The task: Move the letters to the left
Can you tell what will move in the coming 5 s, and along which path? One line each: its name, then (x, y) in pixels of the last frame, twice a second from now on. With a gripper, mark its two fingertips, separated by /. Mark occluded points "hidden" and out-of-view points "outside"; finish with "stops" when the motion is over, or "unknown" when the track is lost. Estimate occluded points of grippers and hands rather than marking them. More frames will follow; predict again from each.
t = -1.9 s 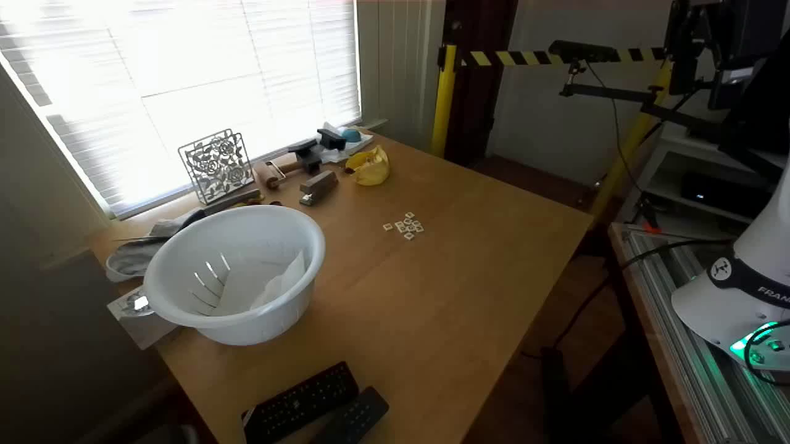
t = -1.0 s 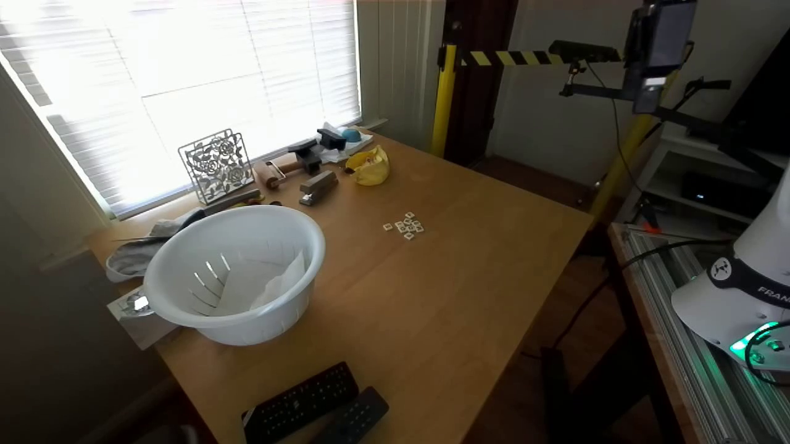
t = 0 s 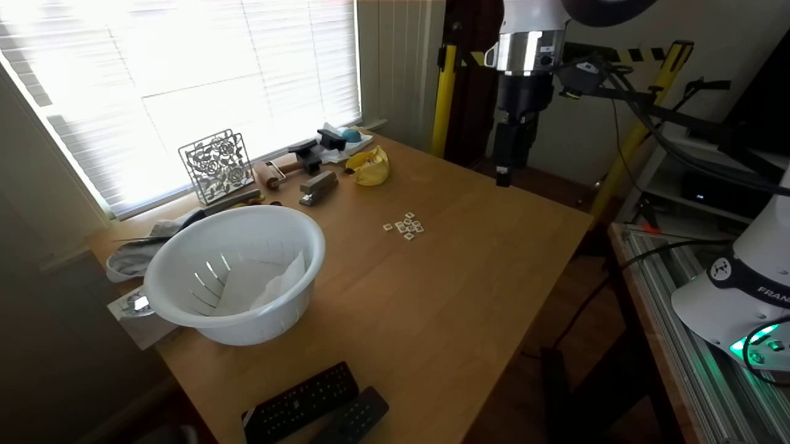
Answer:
gripper: (519, 167)/(502, 183) (513, 165)/(495, 180) (480, 182)/(458, 196) (454, 198)/(432, 215) (436, 207)/(415, 224) (428, 215)/(409, 234) (424, 225)/(410, 241) (413, 232)/(408, 238) (410, 234)/(410, 235) stops

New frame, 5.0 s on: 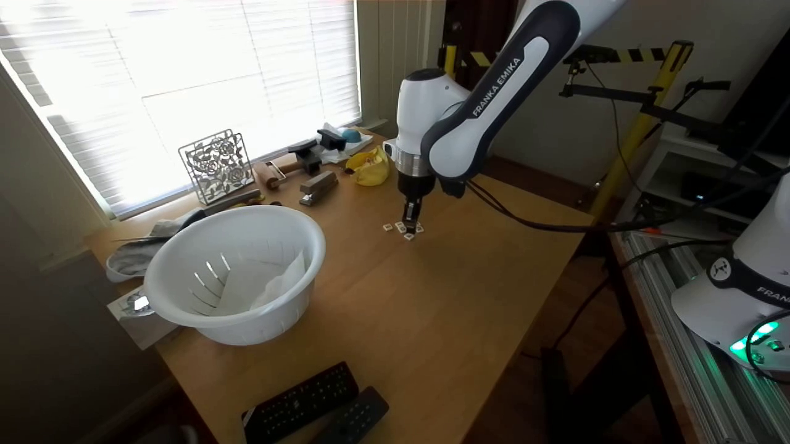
gripper: (411, 231)/(411, 231) (411, 230)/(411, 230) (410, 233)/(410, 233) (414, 234)/(414, 234) (414, 234)/(414, 234) (415, 236)/(415, 237) (417, 242)/(417, 243) (417, 246)/(417, 246) (417, 249)/(417, 249) (419, 248)/(419, 248) (413, 234)/(413, 234)

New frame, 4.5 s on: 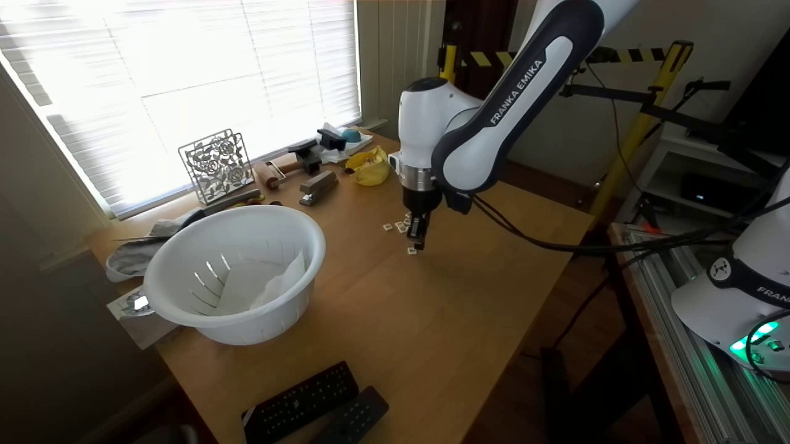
gripper: (419, 247)/(419, 248) (412, 233)/(412, 233) (403, 220)/(403, 220) (402, 223)/(402, 223) (403, 221)/(403, 221) (400, 223)/(399, 223) (395, 222)/(395, 223) (391, 226)/(391, 226) (390, 228)/(389, 229) (389, 230)/(389, 230) (396, 234)/(396, 234)

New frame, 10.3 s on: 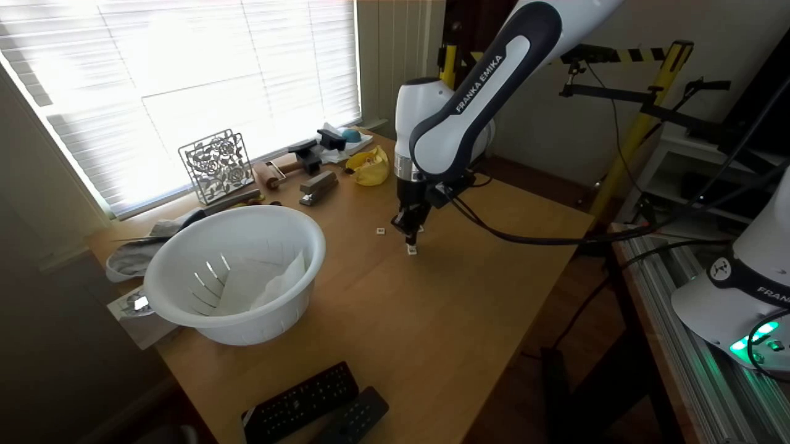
gripper: (411, 243)/(411, 243) (407, 243)/(407, 243) (407, 243)/(407, 243) (405, 232)/(405, 233) (408, 225)/(408, 225) (406, 224)/(406, 224) (402, 226)/(402, 227) (398, 227)/(398, 227) (394, 229)/(394, 229) (390, 232)/(390, 233) (391, 235)/(391, 235)

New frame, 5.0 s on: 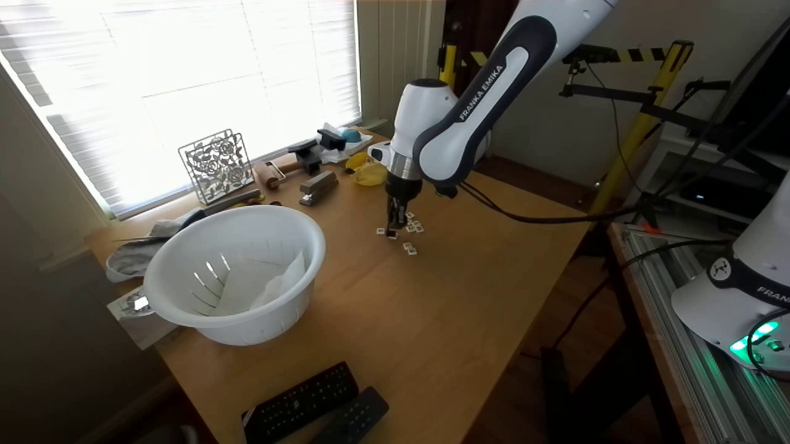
white letter tile: (393, 236) (397, 238) (402, 239) (405, 240) (405, 241) stops
gripper: (391, 235)/(391, 235) (395, 237)/(395, 237) (400, 239)/(400, 239) (403, 240)/(403, 240) (403, 240)/(403, 240) (404, 240)/(404, 240) (409, 241)/(409, 241) (406, 237)/(406, 238) (405, 235)/(405, 236) (406, 239)/(406, 239) (406, 243)/(406, 244)

